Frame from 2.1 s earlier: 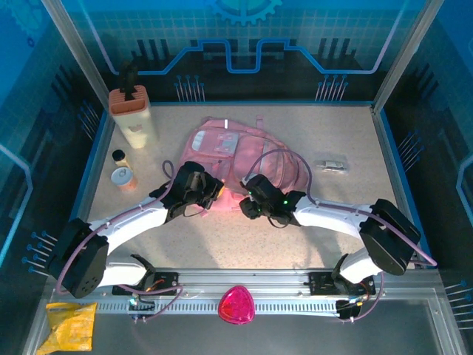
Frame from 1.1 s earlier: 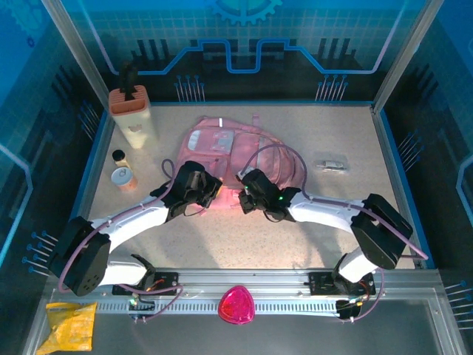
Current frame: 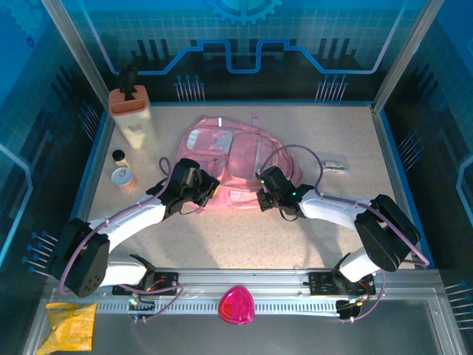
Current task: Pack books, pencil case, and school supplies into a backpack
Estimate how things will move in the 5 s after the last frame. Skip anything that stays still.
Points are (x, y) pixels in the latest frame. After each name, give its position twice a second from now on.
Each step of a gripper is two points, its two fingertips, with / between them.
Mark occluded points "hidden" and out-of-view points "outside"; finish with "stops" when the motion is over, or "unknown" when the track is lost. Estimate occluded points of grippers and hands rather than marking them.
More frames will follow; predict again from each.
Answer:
pink backpack: (236, 162) (236, 160) (251, 165) (257, 166) (254, 167) (249, 168) (245, 170) (245, 170) (240, 170) (232, 169) (232, 168)
robot's left gripper: (218, 183)/(218, 183) (216, 178)/(216, 178) (216, 160)/(221, 154) (236, 195)/(242, 189) (244, 192)/(245, 192) (209, 178)/(210, 178) (195, 176)/(206, 167) (229, 201)/(235, 193) (217, 192)/(217, 192) (200, 186)/(200, 186) (196, 194)/(200, 187)
robot's right gripper: (264, 192)/(265, 191) (277, 186)/(277, 186) (257, 205)/(258, 205) (255, 206)/(256, 206) (255, 206)/(255, 206) (272, 202)/(273, 202) (248, 207)/(249, 207) (248, 208)/(249, 208) (258, 204)/(258, 204) (257, 197)/(258, 196) (240, 207)/(246, 204)

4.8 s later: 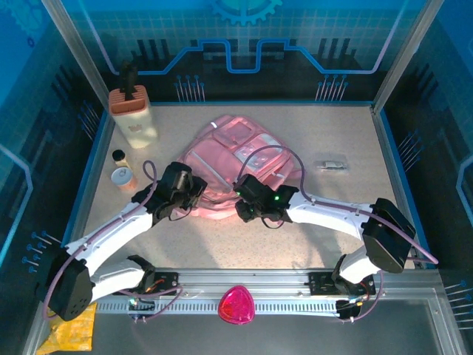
pink backpack: (231, 169) (233, 168) (234, 166) (239, 167) (244, 168) (244, 169) (244, 169) (243, 169) (242, 169) (237, 170) (234, 172)
robot's left gripper: (199, 189)/(203, 184) (196, 193)/(201, 186) (202, 181)/(202, 181) (217, 178)/(218, 178) (228, 183)/(228, 183) (230, 181)/(230, 181) (230, 181)/(230, 181) (228, 181)/(228, 181) (222, 180)/(222, 179) (196, 176)/(196, 176) (187, 175)/(189, 172)
robot's right gripper: (241, 206)/(246, 204) (243, 206)/(250, 204) (242, 205)/(253, 202) (238, 206)/(254, 204) (243, 188)/(263, 186) (244, 188)/(263, 185) (243, 196)/(253, 195) (242, 193)/(247, 193) (249, 191)/(249, 191) (270, 180)/(270, 180) (264, 176)/(275, 176)

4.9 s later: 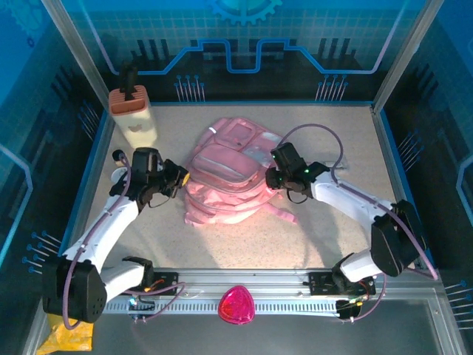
pink backpack: (234, 172) (234, 172) (229, 175) (225, 179) (221, 182) stops
robot's left gripper: (187, 173)/(187, 173) (203, 193)/(215, 185) (214, 190)/(236, 184) (184, 191)/(211, 184) (196, 205)/(223, 199) (198, 204)/(225, 194) (202, 201)/(218, 193) (202, 201)/(209, 197) (196, 203)/(208, 198) (191, 199)/(201, 198) (196, 199)/(207, 200)
robot's right gripper: (271, 175)/(278, 175) (254, 165)/(266, 167) (251, 168)/(252, 169) (234, 179)/(235, 179) (230, 179)/(231, 179) (229, 179)/(229, 179) (227, 177)/(227, 178) stops

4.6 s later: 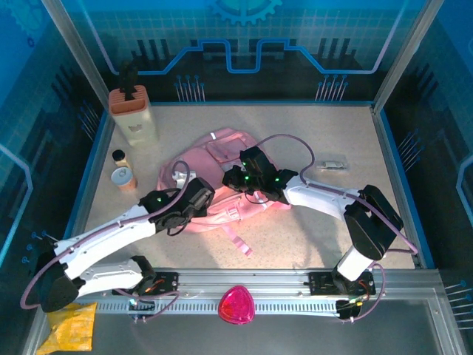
pink backpack: (219, 182) (219, 182) (220, 182) (222, 180) (231, 178) (236, 178) (242, 179) (247, 180) stops
robot's left gripper: (189, 199)/(199, 198) (198, 199)/(207, 200) (198, 203)/(198, 203) (200, 201)/(200, 201) (241, 198)/(241, 198) (251, 198)/(252, 198) (212, 200)/(213, 200) (222, 203)/(226, 205) (213, 192)/(229, 197) (212, 185)/(231, 189) (214, 184)/(234, 188)
robot's right gripper: (224, 177)/(224, 178) (224, 178)/(225, 178) (225, 178)/(225, 178) (236, 169)/(237, 169) (255, 162)/(265, 169) (254, 180)/(257, 183) (269, 175)/(270, 175) (282, 161)/(293, 167) (318, 156)/(338, 172) (319, 162)/(336, 178) (325, 180)/(344, 195)

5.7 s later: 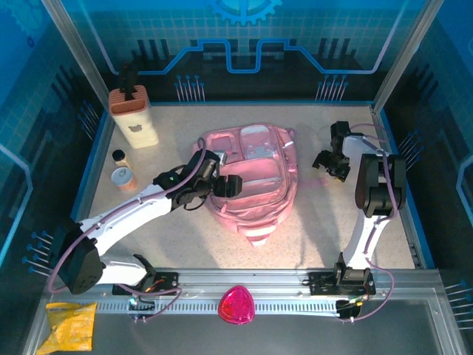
small silver item in clear packet: hidden hidden hidden (310, 171) (293, 179) (282, 179) hidden hidden hidden hidden hidden
robot's left gripper: (217, 179)/(237, 182) (218, 176)/(239, 180) (231, 174)/(250, 187) (243, 181)/(256, 201) (247, 172)/(252, 179) (259, 173)/(259, 173) (269, 170)/(269, 171) (268, 171)/(269, 171) (268, 171)/(269, 172) (240, 183)/(252, 182) (235, 198)/(243, 191)
robot's right gripper: (320, 167)/(337, 177) (324, 170)/(335, 175) (317, 170)/(327, 174) (305, 181)/(316, 184) (294, 196)/(305, 198) (281, 197)/(292, 198) (271, 190)/(285, 193) (270, 188)/(279, 192) (268, 184)/(270, 186) (290, 188)/(296, 191) (286, 203)/(296, 205)

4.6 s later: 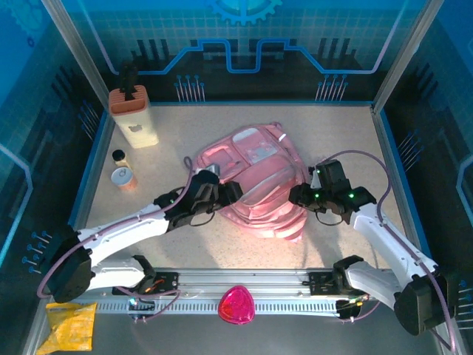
pink backpack: (255, 181) (256, 181) (257, 180) (257, 180) (255, 181) (250, 183) (243, 186) (242, 186) (242, 186) (242, 183) (242, 181)
robot's left gripper: (230, 192)/(240, 188) (236, 199)/(243, 192) (244, 191)/(244, 191) (244, 192)/(244, 192) (243, 192)/(243, 192) (227, 187)/(227, 187) (205, 188)/(214, 179) (223, 207)/(230, 195) (215, 214)/(224, 196) (214, 199)/(214, 199) (208, 188)/(211, 186)
robot's right gripper: (291, 194)/(298, 197) (285, 203)/(295, 205) (263, 212)/(279, 212) (254, 207)/(264, 208) (259, 208)/(259, 208) (285, 199)/(286, 199) (260, 209)/(261, 209) (260, 209)/(261, 209) (259, 209)/(260, 209) (262, 206)/(262, 206) (272, 187)/(278, 187)

